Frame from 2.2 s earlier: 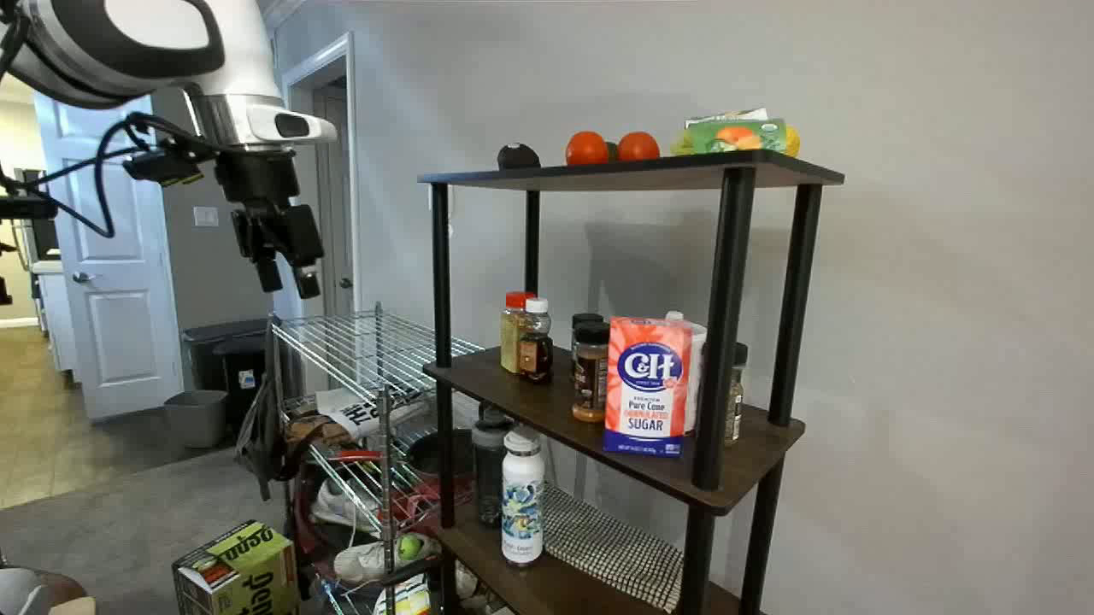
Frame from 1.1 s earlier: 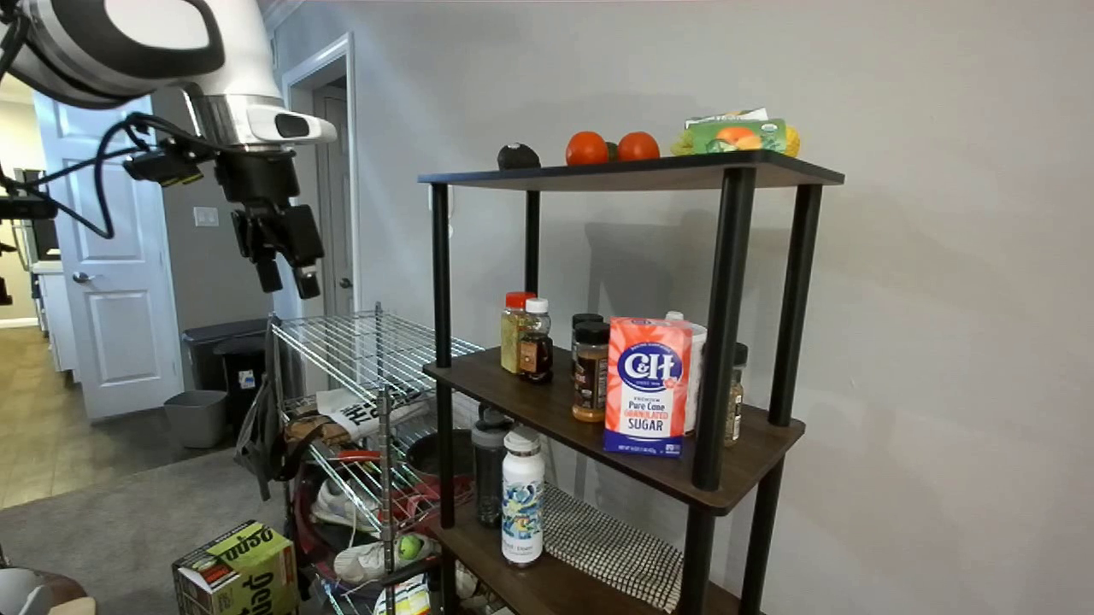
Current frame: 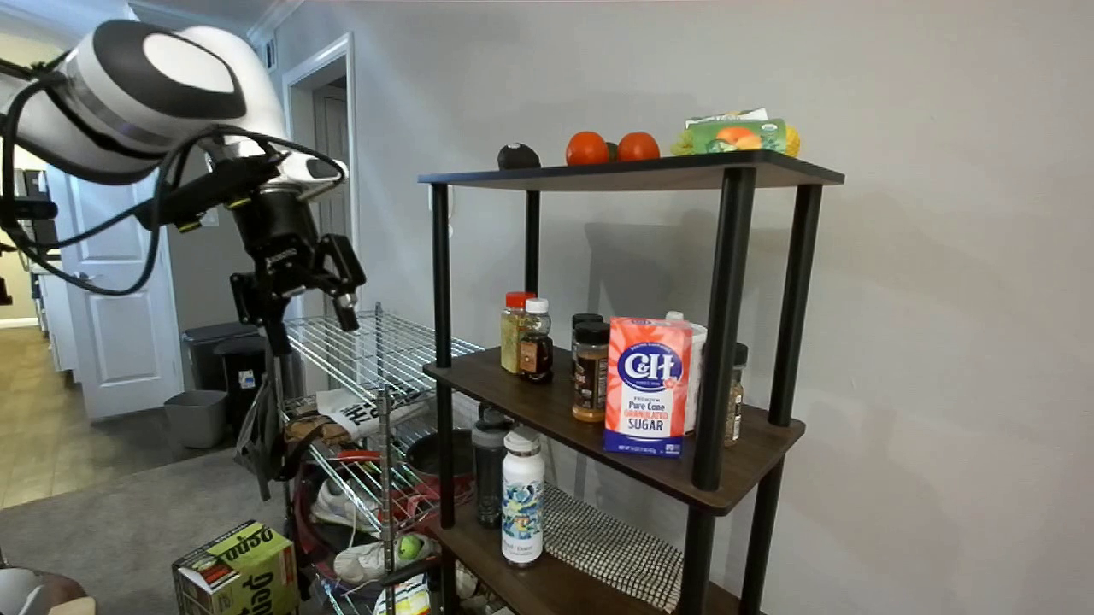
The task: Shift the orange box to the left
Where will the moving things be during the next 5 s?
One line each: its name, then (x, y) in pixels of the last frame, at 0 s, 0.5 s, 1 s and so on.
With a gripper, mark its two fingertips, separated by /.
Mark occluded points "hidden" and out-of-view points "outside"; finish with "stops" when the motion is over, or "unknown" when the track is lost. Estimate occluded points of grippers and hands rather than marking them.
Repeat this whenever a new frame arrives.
gripper: (349, 332)/(288, 355) (386, 350)/(312, 387) (390, 363)/(311, 405) (401, 359)/(327, 398) (411, 335)/(348, 371) (411, 335)/(349, 370) (429, 343)/(379, 376) (472, 344)/(440, 372) (533, 331)/(517, 354) (568, 330)/(561, 350) (594, 347)/(592, 367)

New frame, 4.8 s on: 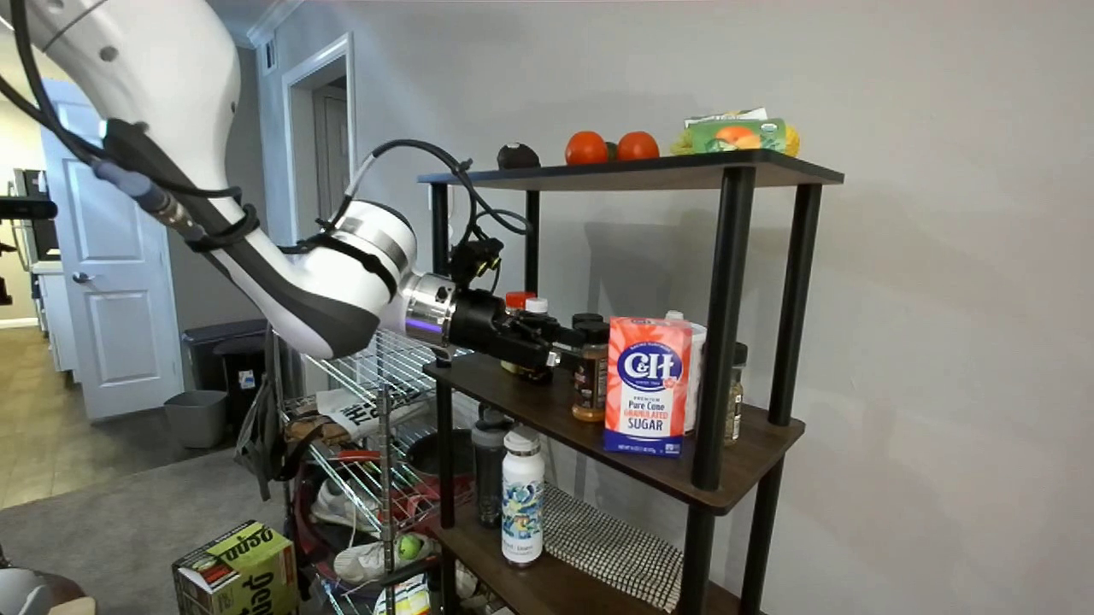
orange C&H sugar box: (648, 386) (648, 386) (648, 386) (648, 386) (646, 389) (636, 394) (596, 408) (555, 422) (520, 433) (507, 429) (493, 417)
gripper: (585, 342)/(581, 362) (607, 353)/(606, 374) (623, 342)/(625, 359) (639, 339)/(643, 349) (648, 345)/(650, 351) (637, 346)/(639, 353) (598, 349)/(599, 356) (553, 363)/(552, 370) (519, 386)/(518, 394) (507, 382)/(506, 389) (492, 371)/(492, 378)

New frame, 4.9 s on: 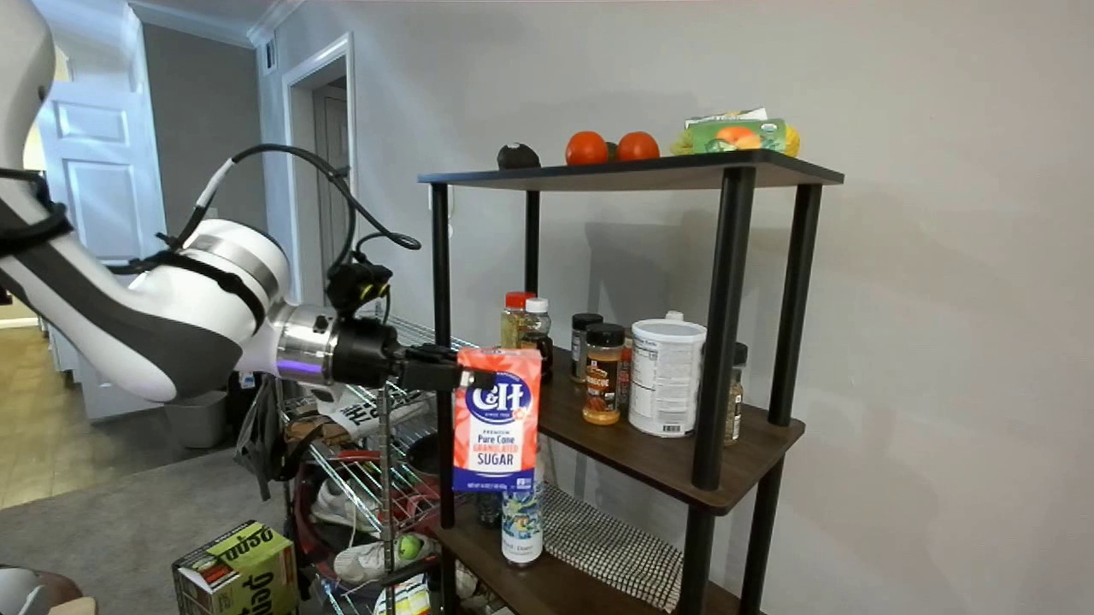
orange C&H sugar box: (496, 420) (477, 393) (459, 367) (447, 342) (460, 325) (478, 322) (496, 327) (509, 329) (516, 332) (521, 336) (532, 342)
gripper: (495, 373)/(494, 380) (468, 350)/(469, 355) (440, 315)/(443, 317) (434, 306)/(437, 309) (442, 289)/(446, 291) (471, 284)/(475, 286) (485, 290)/(490, 291) (502, 296)/(507, 298) (508, 298)/(514, 301) (511, 303)/(517, 305) (531, 306)/(537, 308)

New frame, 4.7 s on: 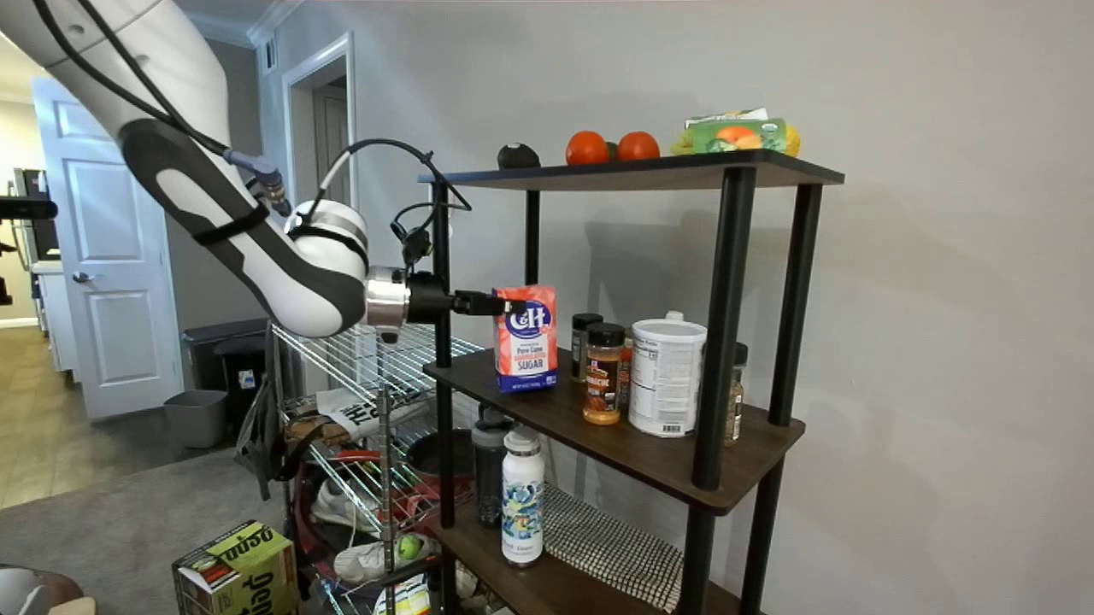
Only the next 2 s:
orange C&H sugar box: (525, 338) (538, 345) stops
gripper: (518, 304)/(524, 307) (539, 307)/(545, 309) (536, 298)/(548, 303) (518, 307)/(532, 314) (485, 325)/(496, 338)

